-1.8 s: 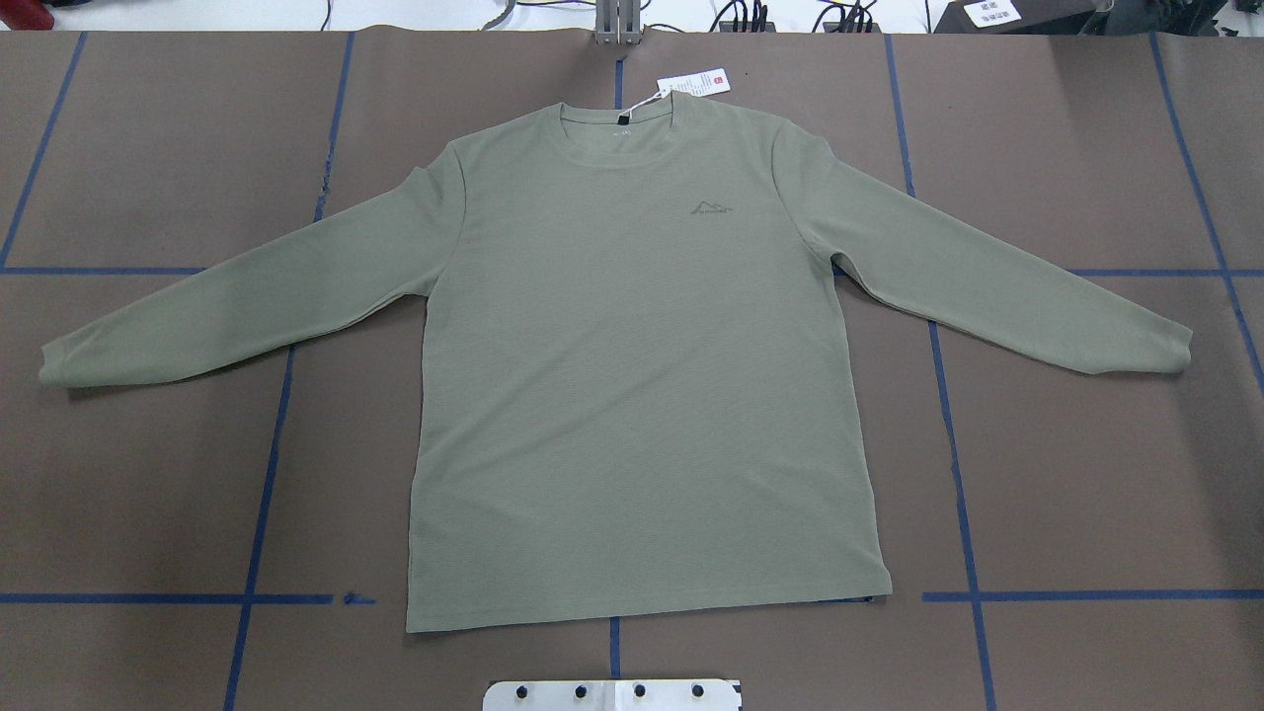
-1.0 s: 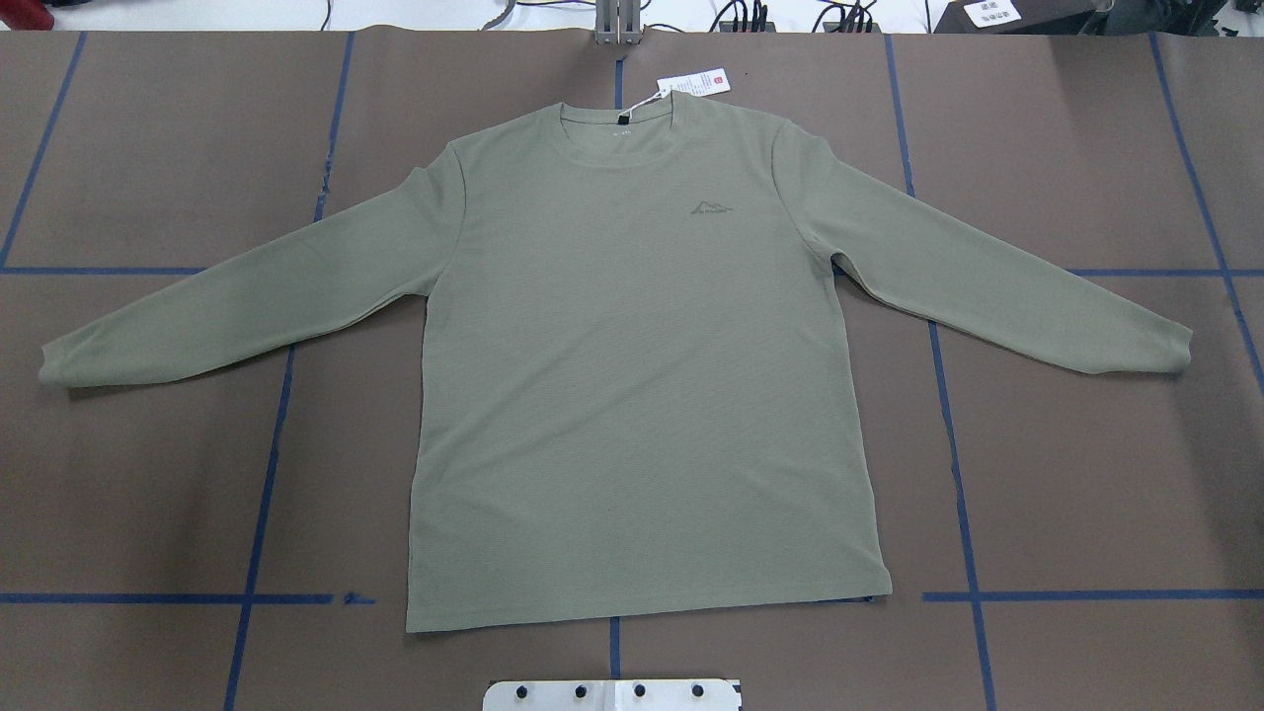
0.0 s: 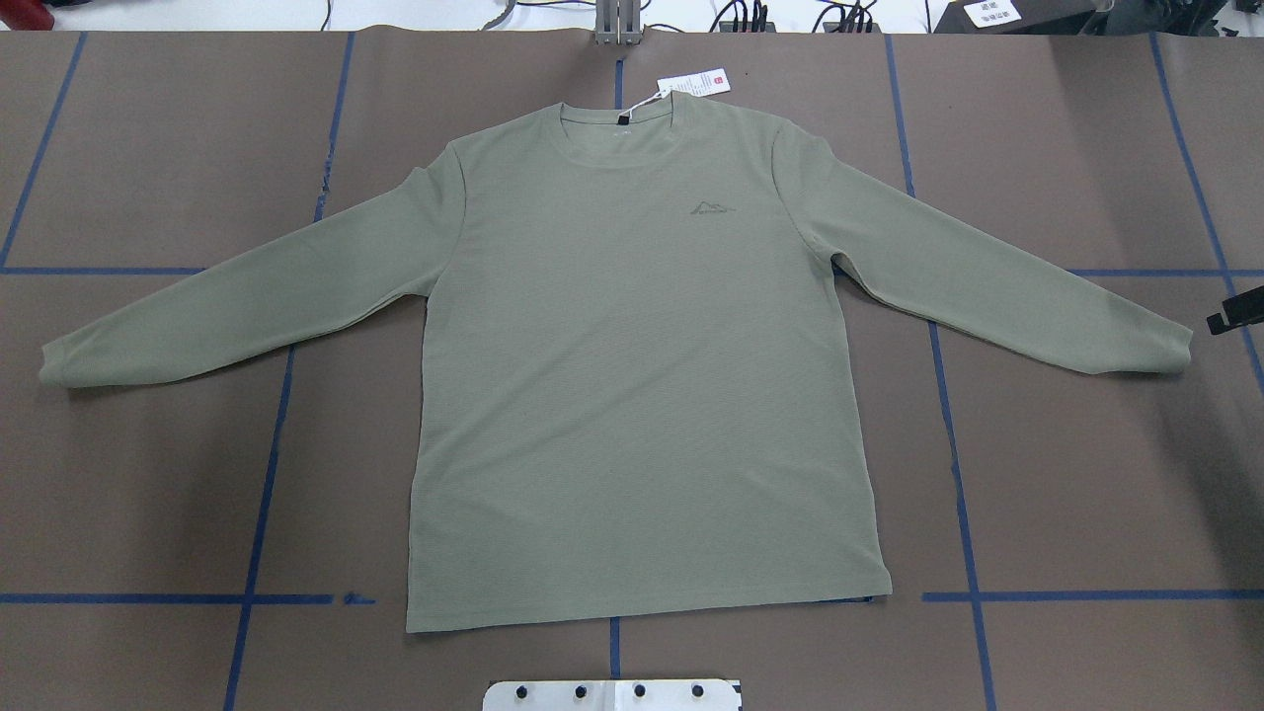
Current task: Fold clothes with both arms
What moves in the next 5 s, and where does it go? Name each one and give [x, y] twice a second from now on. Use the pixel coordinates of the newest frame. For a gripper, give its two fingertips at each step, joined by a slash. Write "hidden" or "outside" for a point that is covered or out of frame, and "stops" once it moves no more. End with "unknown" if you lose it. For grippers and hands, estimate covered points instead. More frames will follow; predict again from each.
green long-sleeve shirt: [626, 352] [626, 352] [626, 352] [626, 352] [626, 352] [626, 352] [626, 352] [623, 352] [606, 354] [589, 356] [583, 360]
robot's right gripper: [1214, 327]/outside [1165, 350]/[1231, 344] [1149, 356]/[1215, 350] [1145, 358]/[1209, 352] [1151, 366]/[1212, 361] [1166, 367]/[1184, 366] [1152, 353]/[1157, 353] [1051, 273]/[1055, 273] [857, 181]/[862, 182] [657, 180]/[662, 180] [545, 261]/[550, 260]

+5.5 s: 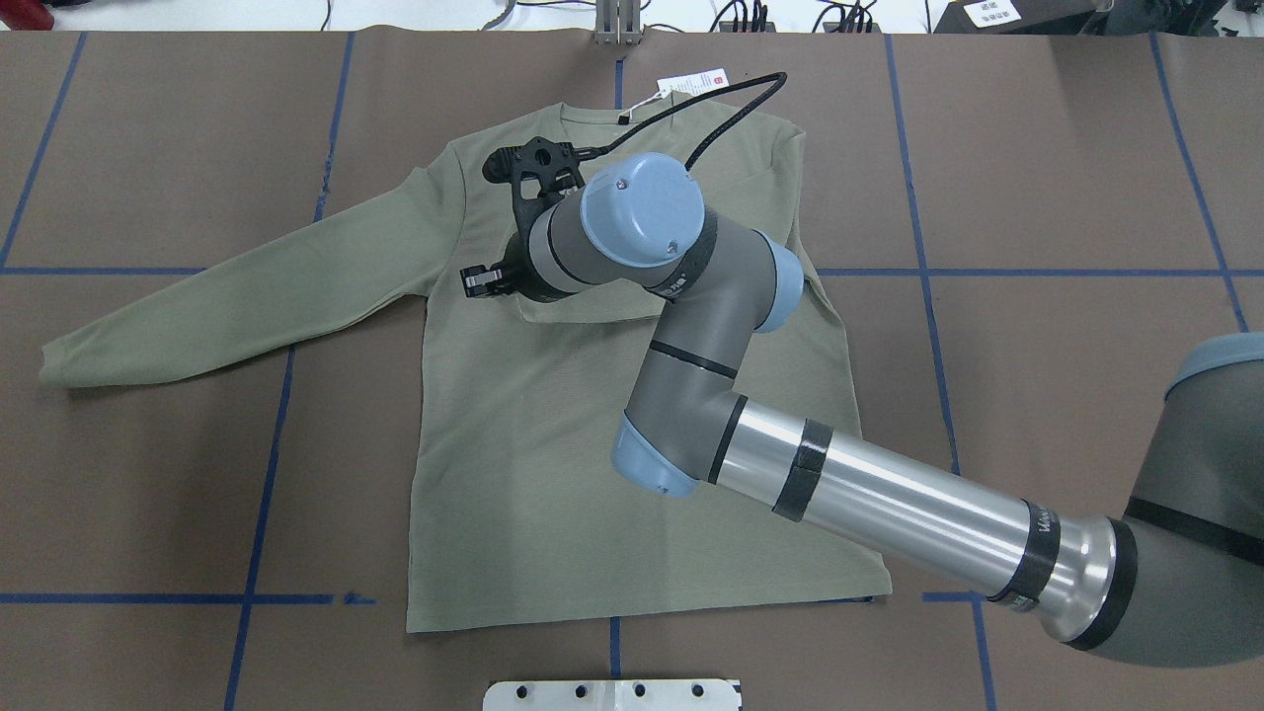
robot's left gripper: outside outside outside outside outside [4, 342]/[71, 318] [23, 366]/[91, 342] [22, 373]/[89, 350] [34, 371]/[83, 354] [43, 369]/[81, 356] [47, 373]/[81, 361]
robot's right gripper: [492, 288]/[497, 287] [438, 298]/[448, 296] [380, 305]/[454, 294] [478, 276]/[556, 274] [669, 249]/[748, 245] [818, 221]/[897, 213] [893, 217]/[970, 207] [899, 220]/[976, 211] [901, 219]/[978, 210] [907, 213]/[983, 205] [908, 211]/[985, 204]

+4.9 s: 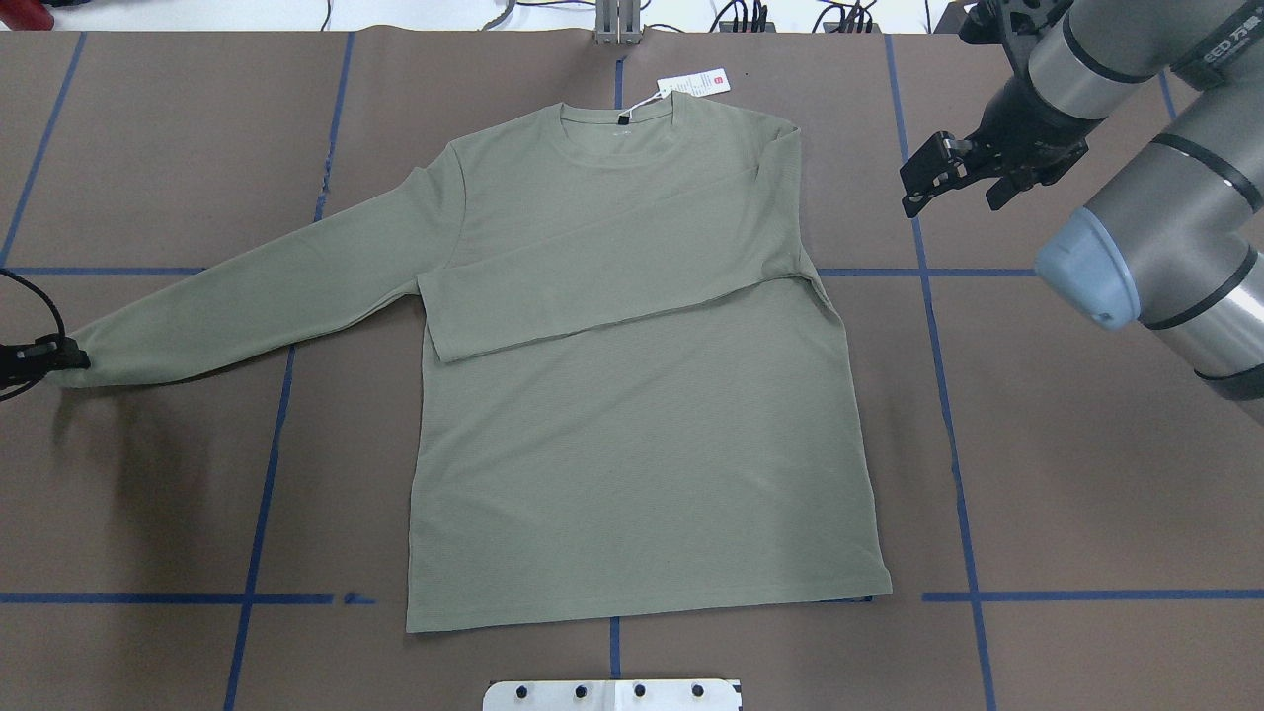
green long-sleeve shirt: [583, 361] [583, 361] [587, 361] [604, 363] [626, 365] [631, 367] stops
robot's left gripper: [47, 372]/[82, 360] [52, 378]/[54, 378] [128, 335]/[130, 334] [281, 229]/[283, 228] [459, 135]/[460, 134] [665, 186]/[666, 185] [726, 216]/[727, 215] [790, 281]/[807, 265] [712, 298]/[773, 258] [583, 318]/[657, 287] [446, 359]/[527, 345]
robot's right gripper: [908, 211]/[984, 204] [910, 211]/[987, 205] [959, 242]/[1037, 236] [1044, 275]/[1122, 264] [1095, 287]/[1173, 276] [1126, 295]/[1205, 284] [1127, 296]/[1207, 285] [1126, 294]/[1205, 283] [1116, 294]/[1194, 285] [1040, 304]/[1116, 304] [962, 391]/[1035, 393]

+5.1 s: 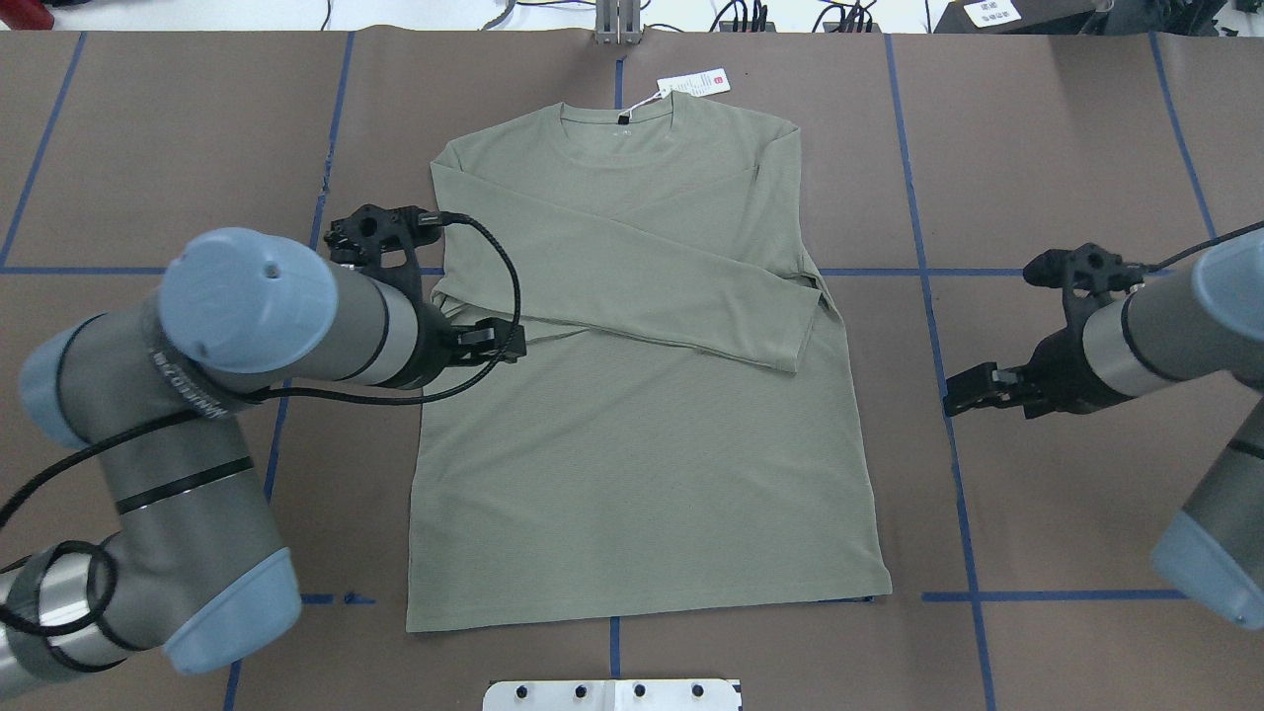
robot's left gripper: [427, 365]/[508, 353] [357, 388]/[441, 378] [353, 389]/[437, 379] [349, 391]/[434, 381] [341, 394]/[426, 384] [339, 395]/[424, 384] [339, 394]/[424, 384] [330, 405]/[415, 394] [376, 544]/[459, 526] [387, 605]/[467, 585] [389, 611]/[460, 594]
robot's right gripper: [949, 406]/[1022, 408] [877, 500]/[951, 498] [853, 560]/[926, 552] [849, 575]/[914, 566] [852, 579]/[898, 572] [855, 579]/[892, 574] [869, 578]/[877, 577] [864, 578]/[866, 577] [857, 562]/[859, 562] [855, 550]/[858, 550] [856, 544]/[859, 544]

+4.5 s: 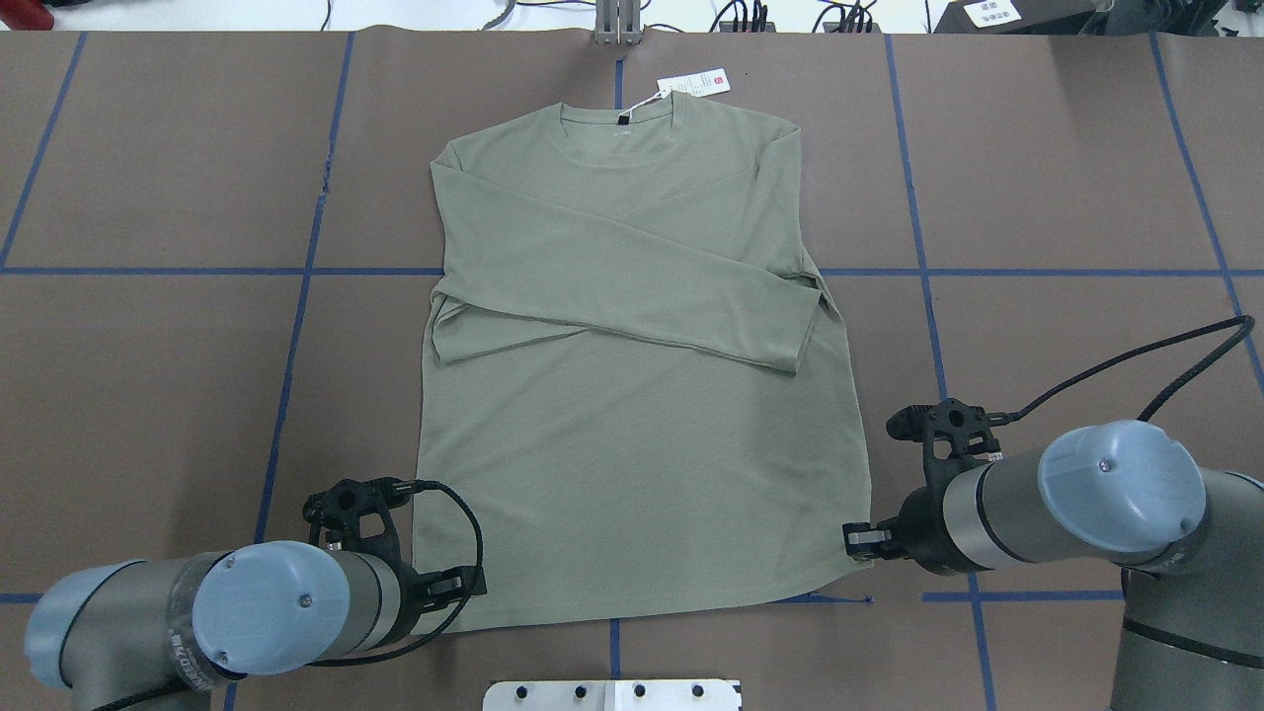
green long-sleeve shirt: [636, 371] [636, 371] [636, 371] [636, 371] [636, 371] [636, 380] [644, 437] [653, 473] [651, 428] [646, 375] [642, 339]
robot's left gripper: [387, 605]/[467, 586] [389, 612]/[459, 595] [394, 620]/[453, 606] [410, 618]/[445, 610] [428, 614]/[431, 613] [413, 625]/[415, 624] [402, 680]/[405, 679] outside [419, 618]/[422, 618] [404, 423]/[407, 422] [401, 289]/[404, 288]
robot's right gripper: [855, 550]/[858, 549] [856, 544]/[859, 544] [858, 541]/[861, 541] [860, 539]/[863, 539] [862, 539]/[864, 539] [884, 557]/[886, 557] [924, 655]/[927, 655] outside [920, 597]/[923, 597] [869, 413]/[871, 413] [828, 258]/[830, 259]

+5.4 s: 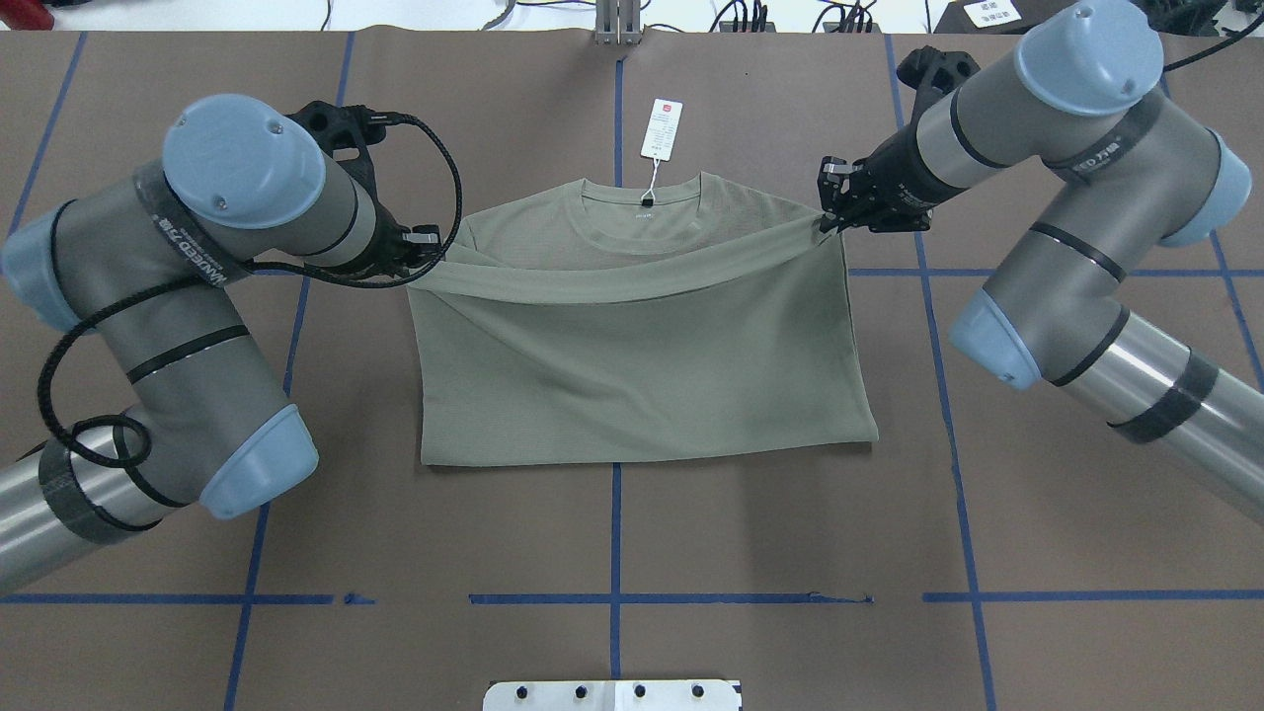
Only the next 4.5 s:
green long-sleeve shirt: [640, 332] [640, 313] stops
robot's left gripper: [398, 255]/[401, 254] [404, 233]/[407, 232] [399, 224]/[401, 224] [404, 215]/[407, 214] [414, 208]/[416, 208] [425, 203]/[429, 203] [398, 195]/[447, 187] [387, 188]/[460, 175] stops
robot's right gripper: [821, 201]/[823, 202] [818, 169]/[821, 170] [818, 168]/[821, 169] [824, 166]/[826, 167] [828, 166]/[830, 167] [820, 163]/[822, 164] [805, 161]/[842, 177] [796, 240]/[860, 261] [831, 335]/[897, 351] [818, 370]/[883, 383]

